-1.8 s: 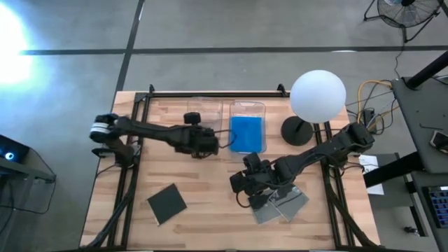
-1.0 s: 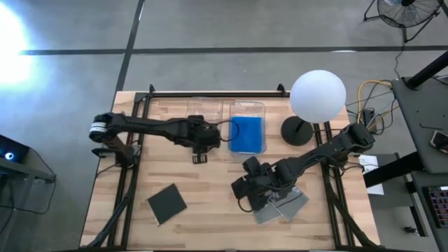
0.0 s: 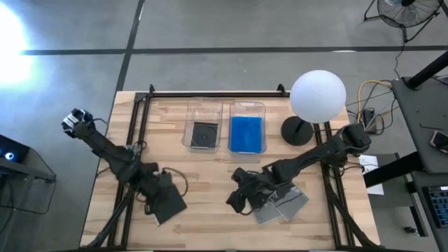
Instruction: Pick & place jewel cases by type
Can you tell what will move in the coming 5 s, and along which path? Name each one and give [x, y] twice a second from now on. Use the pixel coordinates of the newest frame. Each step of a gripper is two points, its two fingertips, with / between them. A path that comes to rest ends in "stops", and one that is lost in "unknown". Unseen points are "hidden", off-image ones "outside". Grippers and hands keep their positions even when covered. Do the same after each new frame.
black jewel case: [167, 204] [170, 207] [174, 209] [179, 206] [181, 206] [186, 207] [187, 207] [188, 208] [192, 209] [196, 210] [198, 212]
robot's left gripper: [160, 191]/[161, 198] [154, 195]/[158, 199] [168, 203]/[172, 206] [176, 194]/[179, 197] [157, 201]/[162, 203] [170, 203]/[175, 204] [166, 198]/[171, 200] [170, 202]/[175, 203] [185, 202]/[188, 203] stops
robot's right gripper: [227, 203]/[232, 197] [219, 209]/[224, 204] [217, 208]/[223, 203] [216, 205]/[222, 200] [215, 205]/[221, 201] [216, 209]/[222, 205] [213, 209]/[219, 205] stops

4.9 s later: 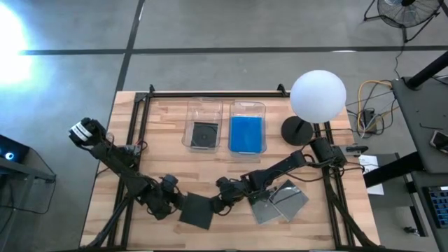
black jewel case: [197, 211] [201, 216] [202, 221] [199, 227] [197, 230] [197, 230] [197, 230] [195, 216] [192, 203] [192, 203] [193, 208]
robot's left gripper: [181, 199]/[186, 200] [187, 205]/[191, 206] [191, 216]/[194, 219] [199, 212]/[201, 215] [190, 221]/[192, 225] [187, 215]/[189, 219] [188, 214]/[190, 218] [184, 213]/[187, 217] [178, 197]/[181, 201] [181, 193]/[184, 197] [187, 206]/[190, 209]
robot's right gripper: [211, 210]/[217, 207] [212, 210]/[219, 207] [214, 212]/[219, 207] [213, 214]/[218, 209] [222, 224]/[227, 217] [220, 235]/[225, 230] [210, 239]/[215, 234] [201, 212]/[206, 206] [210, 207]/[216, 201] [208, 218]/[214, 213] [205, 210]/[213, 207]

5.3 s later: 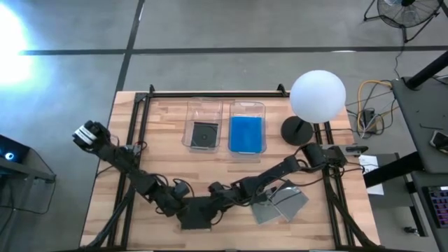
black jewel case: [195, 213] [191, 215] [188, 217] [188, 217] [190, 217] [191, 217] [190, 214] [193, 214] [196, 213] [200, 192] [205, 131]
robot's left gripper: [187, 210]/[190, 213] [187, 212]/[190, 216] [170, 205]/[173, 210] [168, 223]/[171, 227] [181, 221]/[184, 225] [182, 220]/[184, 224] [185, 221]/[188, 225] [187, 220]/[190, 224] [188, 220]/[190, 225] [185, 198]/[187, 202] [174, 160]/[175, 163]
robot's right gripper: [203, 208]/[209, 204] [193, 213]/[198, 208] [197, 216]/[203, 211] [202, 217]/[209, 214] [203, 216]/[210, 213] [202, 218]/[207, 214] [194, 217]/[198, 211] [199, 218]/[205, 214] [202, 218]/[202, 218] [205, 198]/[205, 198] [210, 132]/[210, 132]

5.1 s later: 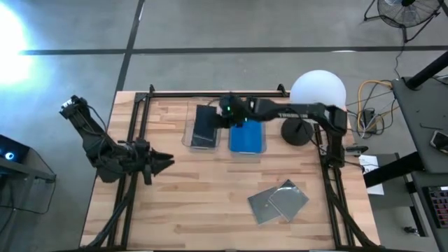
black jewel case: [206, 123] [203, 132] stops
glossy gray jewel case: [288, 200] [288, 200] [288, 200] [288, 200] [288, 200] [288, 200] [277, 194] [239, 171] stops
glossy gray jewel case: [267, 206] [267, 206] [267, 206] [267, 206] [267, 206] [267, 206] [267, 206] [243, 201] stops
robot's left gripper: [173, 156]/[174, 160] [169, 144]/[170, 148] [168, 145]/[170, 149] [172, 150]/[173, 153] [172, 152]/[174, 155] [173, 153]/[174, 156] [173, 151]/[174, 154] [174, 152]/[176, 155] [187, 170]/[189, 174] [202, 175]/[205, 177] [213, 174]/[217, 176]
robot's right gripper: [211, 127]/[211, 127] [204, 129]/[207, 130] [205, 137]/[211, 136] [238, 177]/[244, 172] [293, 203]/[299, 196] [309, 212]/[315, 205] [292, 207]/[298, 201] [265, 198]/[270, 191] [247, 194]/[253, 193] [257, 182]/[264, 181] [251, 179]/[257, 180]

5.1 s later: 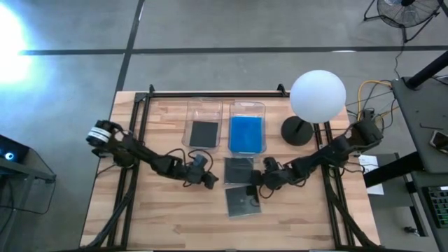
glossy gray jewel case: [239, 171] [238, 171] [236, 171] [234, 168] [230, 151] [226, 134] [216, 133] [207, 132] stops
robot's left gripper: [215, 176]/[219, 178] [223, 183]/[226, 185] [224, 184]/[227, 186] [212, 184]/[215, 188] [182, 178]/[185, 181] [180, 177]/[182, 180] [175, 173]/[178, 175] [173, 172]/[177, 175] [172, 171]/[176, 174] [177, 178]/[180, 180] [191, 195]/[193, 196]
robot's right gripper: [250, 180]/[256, 180] [244, 180]/[249, 180] [242, 173]/[246, 175] [244, 177]/[244, 177] [233, 173]/[233, 173] [217, 126]/[218, 126] [200, 110]/[200, 110] [199, 120]/[200, 120] [204, 113]/[210, 106] [235, 153]/[239, 145] [269, 207]/[273, 199]

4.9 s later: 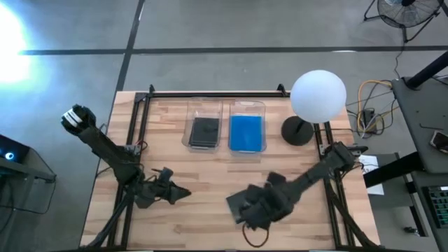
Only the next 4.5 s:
glossy gray jewel case: [246, 205] [246, 205] [246, 205] [243, 206] [239, 207] [236, 207] [233, 205] [230, 204] stops
robot's left gripper: [188, 192]/[190, 193] [205, 212]/[207, 215] [213, 213]/[216, 216] [214, 209]/[217, 212] [221, 216]/[224, 220] [218, 220]/[220, 223] [215, 221]/[217, 225] stops
robot's right gripper: [262, 202]/[265, 194] [267, 218]/[274, 213] [260, 207]/[266, 205] [258, 206]/[264, 205] [248, 215]/[253, 212] [244, 212]/[249, 210] [239, 211]/[242, 208] [235, 208]/[238, 205] [247, 202]/[252, 200] [239, 209]/[244, 207]

